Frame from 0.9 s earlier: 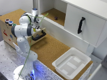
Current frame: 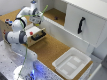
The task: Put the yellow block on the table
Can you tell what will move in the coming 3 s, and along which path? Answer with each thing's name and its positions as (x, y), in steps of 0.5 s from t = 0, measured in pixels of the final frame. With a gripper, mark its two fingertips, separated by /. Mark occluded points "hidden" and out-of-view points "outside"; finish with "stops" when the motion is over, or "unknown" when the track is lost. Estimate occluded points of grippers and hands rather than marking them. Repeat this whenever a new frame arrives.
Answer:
yellow block: (37, 25) (43, 28) (49, 36) (54, 43) (58, 47) (60, 50) (60, 50)
gripper: (39, 22)/(37, 22) (46, 25)/(44, 25) (50, 33)/(48, 32) (55, 41)/(53, 40) (59, 46)/(57, 45) (62, 47)/(60, 46) (62, 46)/(58, 43)

